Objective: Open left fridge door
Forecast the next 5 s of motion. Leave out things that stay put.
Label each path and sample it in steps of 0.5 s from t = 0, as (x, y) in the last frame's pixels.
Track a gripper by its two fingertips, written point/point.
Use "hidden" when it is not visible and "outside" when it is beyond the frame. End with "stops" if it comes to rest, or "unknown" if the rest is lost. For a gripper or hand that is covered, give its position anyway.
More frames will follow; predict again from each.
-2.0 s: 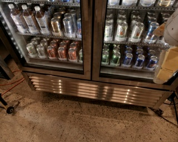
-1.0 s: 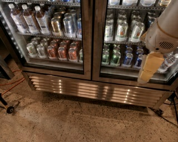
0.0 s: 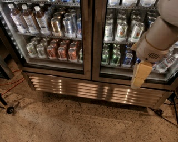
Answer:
robot gripper: (131, 48)/(134, 87) (133, 49)/(138, 88) (134, 50)/(142, 88) (134, 50)/(144, 88) (130, 49)/(142, 88) (121, 48)/(136, 89) (121, 48)/(137, 88) (118, 49)/(137, 88) (118, 49)/(136, 87) (119, 49)/(135, 86) (120, 48)/(133, 86)

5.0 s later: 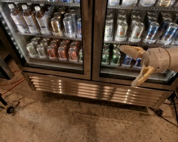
steel-framed glass fridge door: (50, 37) (50, 37) (50, 37) (56, 37) (76, 38) (84, 39) (71, 42) stops
robot gripper: (120, 48)/(133, 86) (122, 37)/(138, 82) (122, 33)/(139, 80) (122, 34)/(138, 78) (122, 35)/(139, 76) (123, 35)/(140, 75) (123, 35)/(140, 75) (123, 28)/(140, 70) (126, 12)/(144, 58) (125, 20)/(140, 62) (126, 22)/(138, 62)

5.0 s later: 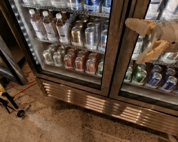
steel-framed glass fridge door: (71, 42) (71, 42) (71, 42) (71, 42) (71, 42) (71, 42) (71, 42) (71, 42) (76, 42) (84, 43) (87, 43)
robot gripper: (126, 22)/(138, 62) (128, 20)/(136, 60) (132, 18)/(135, 58) (124, 16)/(125, 53) (122, 19)/(122, 51) (123, 22)/(122, 48) (123, 21)/(121, 45) (123, 20)/(119, 43) (125, 20)/(118, 40) (128, 21)/(116, 39) (128, 21)/(113, 33)

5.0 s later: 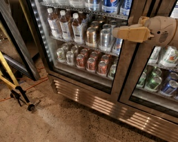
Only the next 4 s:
steel-framed glass fridge door: (87, 43) (87, 43) (85, 43) (83, 43) (51, 47) (31, 57) (24, 61) (23, 63) (21, 64)
robot gripper: (128, 21)/(113, 33) (128, 20)/(115, 28) (125, 20)/(116, 27) (121, 21)/(115, 27) (114, 24)/(112, 27) (115, 23)/(113, 27) (114, 25)/(112, 29) (112, 29)/(110, 32) (111, 32)/(109, 35)

